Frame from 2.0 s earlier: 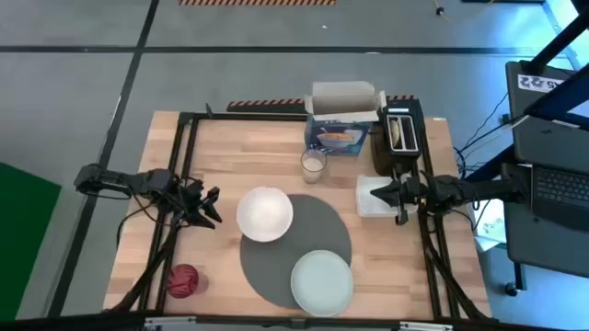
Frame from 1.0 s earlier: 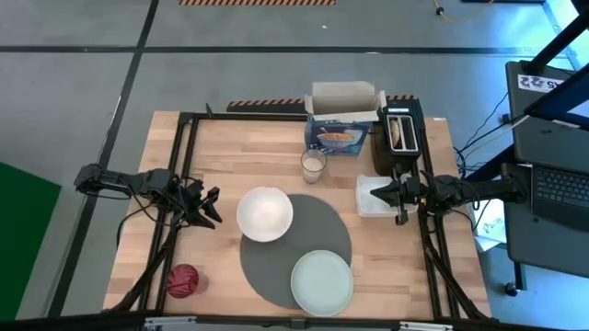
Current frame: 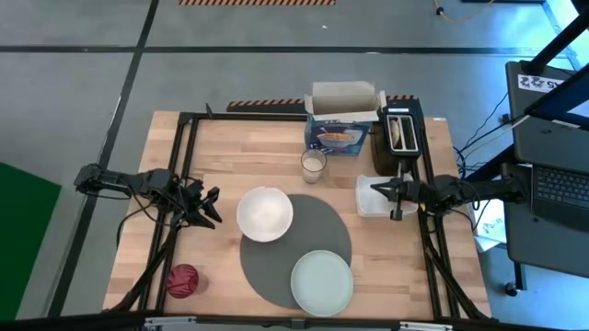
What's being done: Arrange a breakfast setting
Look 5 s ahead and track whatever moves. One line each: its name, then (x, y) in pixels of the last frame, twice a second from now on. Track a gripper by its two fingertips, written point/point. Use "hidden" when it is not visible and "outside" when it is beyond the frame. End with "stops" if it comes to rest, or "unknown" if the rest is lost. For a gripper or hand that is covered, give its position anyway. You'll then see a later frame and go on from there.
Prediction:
robot's left gripper: (221, 223)/(216, 228) (221, 224)/(215, 230) (230, 186)/(227, 192) (201, 135)/(197, 136) (241, 105)/(243, 111) (284, 112)/(285, 117) (291, 128)/(292, 133) (290, 122)/(293, 136) (298, 120)/(302, 137) (302, 133)/(301, 149) (310, 132)/(310, 147)
robot's right gripper: (371, 187)/(371, 186) (376, 172)/(376, 171) (396, 148)/(396, 148) (415, 137)/(415, 136) (442, 109)/(443, 109) (438, 109)/(438, 109) (430, 113)/(430, 113) (432, 109)/(432, 109) (436, 106)/(436, 106) (427, 109)/(427, 108) (424, 109)/(424, 108)

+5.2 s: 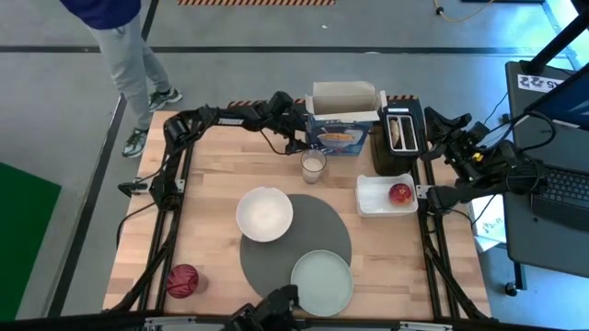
blue cereal box: (341, 120) (345, 120) (341, 116) (331, 111) (323, 113) (317, 115) (313, 118) (314, 118) (322, 121) (325, 121) (327, 121)
robot's left gripper: (314, 133)/(314, 148) (319, 134)/(320, 150) (319, 137)/(319, 145) (304, 136)/(305, 140) (291, 135)/(292, 139) (283, 140)/(284, 144) (282, 144)/(283, 149) (284, 143)/(284, 149) (289, 141)/(289, 153) (293, 144)/(294, 155) (294, 137)/(298, 150)
robot's right gripper: (424, 109)/(424, 108) (424, 108)/(424, 108) (420, 110)/(420, 109) (419, 110)/(419, 110) (412, 114)/(412, 114) (397, 122)/(398, 121) (393, 126)/(393, 125) stops

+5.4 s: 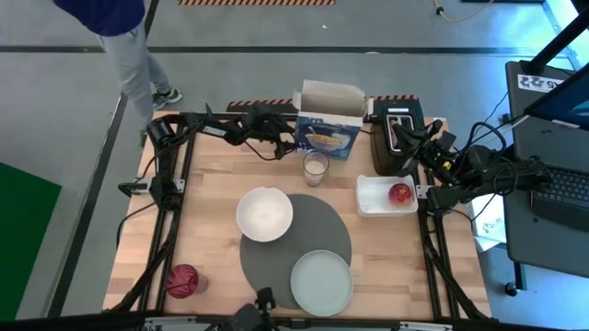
blue cereal box: (329, 120) (331, 121) (332, 121) (333, 119) (328, 113) (309, 104) (290, 102) (269, 130) (247, 158) (238, 158) (232, 156)
robot's left gripper: (299, 132)/(301, 145) (308, 134)/(310, 147) (311, 136)/(313, 148) (311, 138)/(312, 144) (309, 129)/(310, 135) (286, 108)/(289, 115) (243, 122)/(243, 130) (207, 126)/(205, 135) (205, 136)/(201, 144) (200, 128)/(197, 137) (192, 134)/(189, 141)
robot's right gripper: (392, 126)/(392, 126) (392, 126)/(392, 126) (392, 126)/(392, 125) (392, 126)/(392, 126) (391, 127)/(392, 126) (397, 120)/(397, 120) (405, 111)/(406, 111) (401, 99)/(402, 99) (375, 100)/(375, 100) stops

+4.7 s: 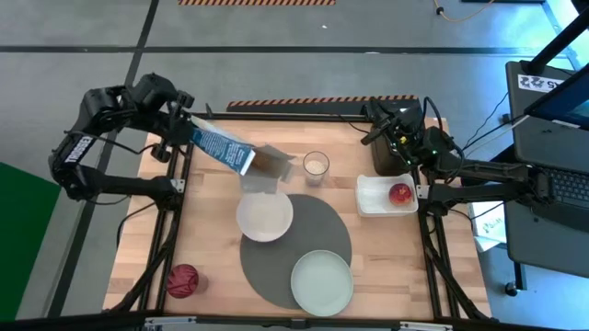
blue cereal box: (236, 154) (229, 158) (223, 161) (221, 165) (225, 166) (226, 166) (225, 165) (229, 166) (232, 166) stops
robot's left gripper: (198, 129)/(195, 137) (189, 136)/(186, 144) (186, 133)/(182, 140) (192, 135)/(187, 140) (203, 137)/(198, 141) (204, 139)/(199, 142) (205, 138)/(199, 141) (211, 140)/(205, 142) (214, 139)/(208, 140) stops
robot's right gripper: (371, 98)/(372, 98) (370, 99)/(371, 98) (367, 102)/(368, 102) (367, 104)/(367, 103) (366, 105)/(367, 104) (366, 105)/(367, 104) (365, 106)/(365, 106) stops

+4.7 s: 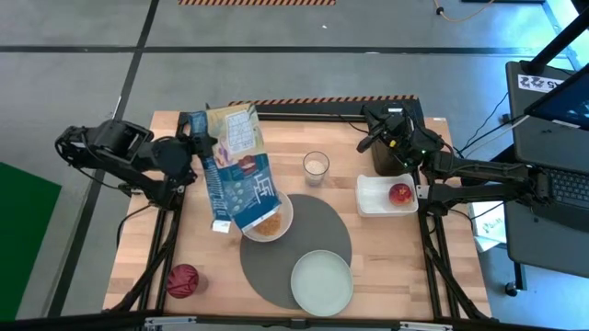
blue cereal box: (234, 166) (234, 166) (235, 165) (235, 169) (233, 173) (231, 175) (230, 174) (229, 175) (226, 177) (219, 171) (260, 152)
robot's left gripper: (217, 140)/(211, 141) (217, 140)/(211, 141) (218, 140)/(212, 140) (218, 141)/(212, 141) (217, 148)/(211, 148) (212, 147)/(207, 148) (209, 147)/(204, 150) (205, 146)/(200, 150) (192, 146)/(189, 152) (178, 144)/(176, 153) (213, 154)/(213, 163)
robot's right gripper: (363, 108)/(363, 108) (362, 109)/(362, 109) (359, 114)/(359, 114) stops

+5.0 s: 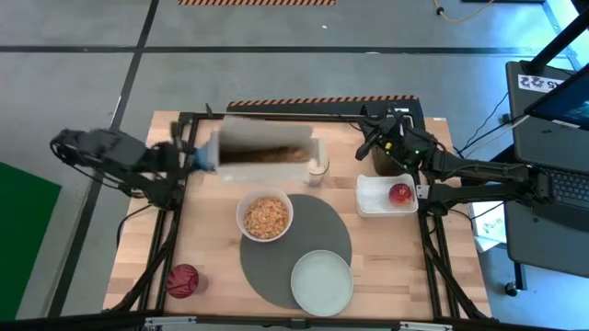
blue cereal box: (260, 152) (268, 106) (290, 89) (307, 95) (323, 104) (323, 104) (314, 106) stops
robot's left gripper: (213, 154)/(213, 163) (240, 128)/(243, 135) (267, 111)/(269, 116) (290, 110)/(291, 116) (296, 118)/(296, 123) (295, 116)/(296, 123) (296, 118)/(297, 129) (291, 117)/(293, 133) (283, 116)/(285, 132) (278, 111)/(283, 127) (263, 114)/(269, 130)
robot's right gripper: (356, 117)/(357, 117) (362, 110)/(363, 110) (380, 110)/(380, 109) (388, 112)/(388, 111) (391, 111)/(391, 110) (390, 111)/(391, 110) (390, 111)/(391, 111) (388, 113)/(389, 113) (387, 114)/(388, 113) (385, 116)/(386, 116) (391, 116)/(392, 115)

